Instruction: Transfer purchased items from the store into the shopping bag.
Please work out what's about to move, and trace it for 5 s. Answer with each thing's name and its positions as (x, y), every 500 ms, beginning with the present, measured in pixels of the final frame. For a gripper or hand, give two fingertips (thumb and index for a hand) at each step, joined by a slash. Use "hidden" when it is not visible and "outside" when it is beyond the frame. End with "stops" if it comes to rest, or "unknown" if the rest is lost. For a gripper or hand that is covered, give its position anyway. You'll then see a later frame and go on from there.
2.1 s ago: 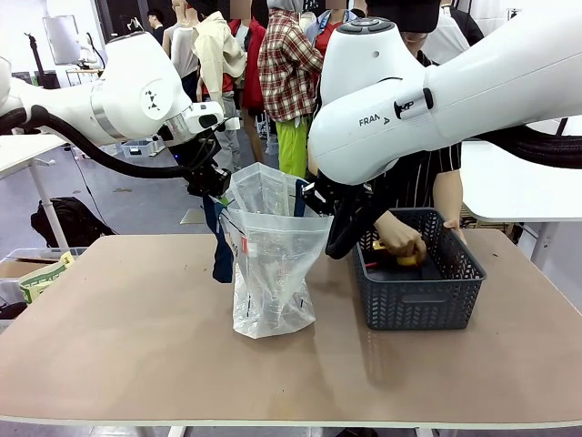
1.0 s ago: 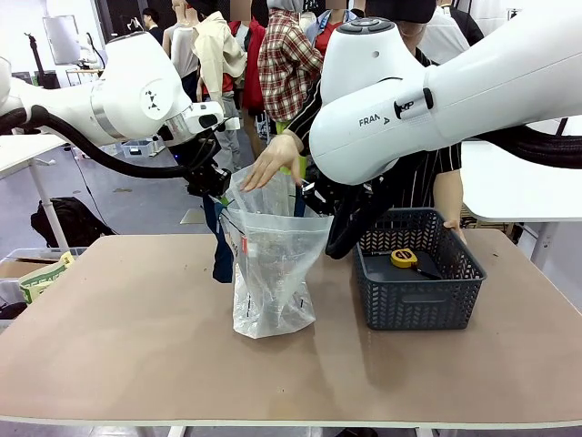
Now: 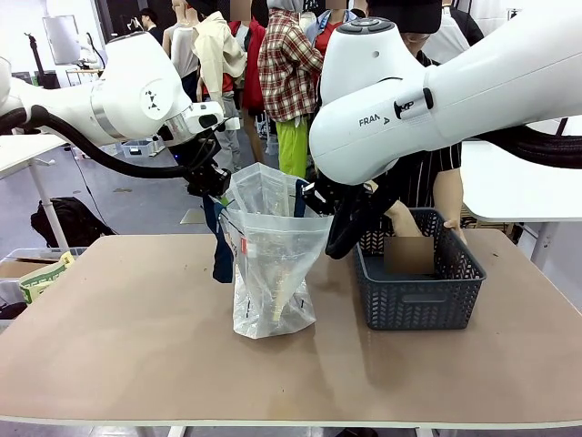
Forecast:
dark gray plastic basket: (416, 271) (416, 271) (416, 271) (416, 271) (416, 271) (416, 271) (418, 267) (424, 246) (440, 215) (475, 189) (509, 164)
yellow tape measure: hidden (401, 266) hidden hidden (279, 188) (272, 262) (270, 264) (268, 264) (265, 264) hidden hidden
hand on the left: (419, 258)/(410, 266) (424, 262)/(411, 274) (426, 229)/(417, 242) (316, 117)/(310, 123) (289, 180)/(273, 192) (296, 191)/(268, 204) outside outside (378, 188)/(383, 207) (426, 171)/(440, 185) (474, 154)/(497, 163)
hand on the right: (445, 225)/(466, 244) (445, 225)/(466, 244) (445, 225)/(466, 244) (445, 225)/(466, 244) (445, 225)/(466, 244) (445, 225)/(466, 244) (442, 220)/(463, 238) (433, 194)/(450, 206) (424, 165)/(435, 171) outside outside
robot's left gripper: (225, 207)/(224, 207) (225, 207)/(224, 207) (225, 207)/(224, 207) (225, 207)/(224, 207) (225, 207)/(224, 207) (225, 207)/(224, 207) (225, 207)/(225, 207) (235, 207)/(232, 207) (251, 199)/(235, 201) (261, 197)/(240, 202) (266, 189)/(247, 196)
robot's right gripper: (331, 226)/(330, 226) (331, 226)/(330, 226) (331, 226)/(330, 226) (331, 226)/(330, 226) (331, 226)/(330, 226) (331, 226)/(330, 226) (331, 226)/(330, 226) (312, 226)/(311, 226) (303, 224)/(302, 224) (289, 220)/(288, 220) (283, 222)/(282, 223)

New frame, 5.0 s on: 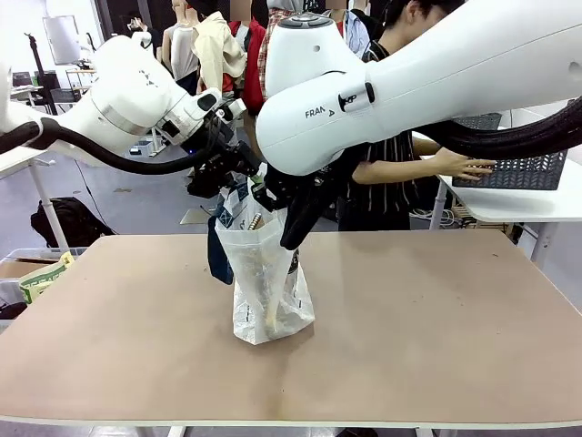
dark gray plastic basket: (509, 164) (514, 161) (527, 165) stops
hand on the left: (474, 154)/(497, 163) (494, 154)/(514, 161) (515, 153)/(537, 157) (510, 157)/(530, 157) (507, 157)/(524, 157) (507, 157)/(524, 157) (507, 157)/(524, 157) (506, 157)/(524, 157) (498, 137)/(514, 139) (488, 112)/(503, 117) outside
robot's left gripper: (266, 189)/(247, 196) (270, 190)/(252, 199) (275, 190)/(258, 197) (279, 190)/(265, 198) (287, 191)/(273, 199) (287, 201)/(276, 206) (283, 203)/(280, 205) (282, 204)/(282, 204) (281, 205)/(281, 205) (280, 205)/(280, 205) (277, 203)/(276, 204)
robot's right gripper: (283, 222)/(282, 223) (273, 221)/(272, 221) (269, 222)/(268, 222) (267, 223)/(266, 223) (267, 223)/(266, 223) (266, 223)/(265, 223) (267, 223)/(266, 223) (267, 223)/(266, 223) (275, 218)/(257, 220) (288, 201)/(248, 206) (350, 185)/(304, 187)

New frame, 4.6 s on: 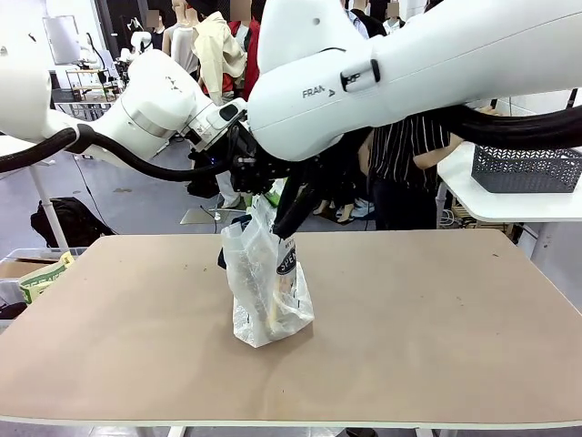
translucent plastic shopping bag: (266, 265) (264, 265) (262, 264) (260, 264) (235, 242) (206, 223) (166, 216) (147, 214) (115, 214) (83, 224) (79, 233)
yellow tape measure: hidden hidden hidden (276, 283) (254, 264) (229, 246) (192, 237) (169, 237) (148, 237) (115, 251) (110, 262)
slim yellow tool: (273, 305) (272, 304) (271, 303) (270, 301) (246, 281) (218, 263) (180, 256) (160, 252) (132, 255) (93, 271) (82, 281)
hand on the left: (486, 107)/(500, 113) outside outside outside outside outside (509, 147)/(525, 153) (509, 158)/(528, 166) stops
robot's left gripper: (280, 205)/(280, 205) (275, 202)/(274, 202) (265, 203)/(265, 203) (266, 204)/(266, 204) (256, 195)/(256, 195) (217, 164)/(217, 164) (172, 157)/(171, 157) (151, 151)/(151, 151) (125, 155)/(125, 155) (92, 160)/(92, 160) (86, 176)/(86, 176)
robot's right gripper: (294, 197)/(250, 202) (369, 184)/(322, 185) (431, 193)/(381, 191) stops

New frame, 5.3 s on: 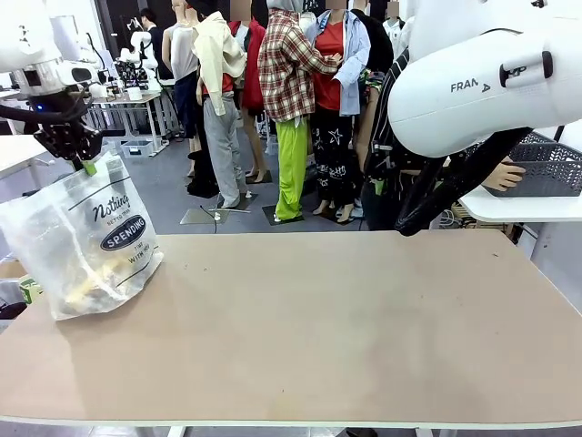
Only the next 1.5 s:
robot's left gripper: (90, 174)/(80, 174) (107, 135)/(78, 133) (166, 126)/(132, 125) (205, 158)/(176, 160)

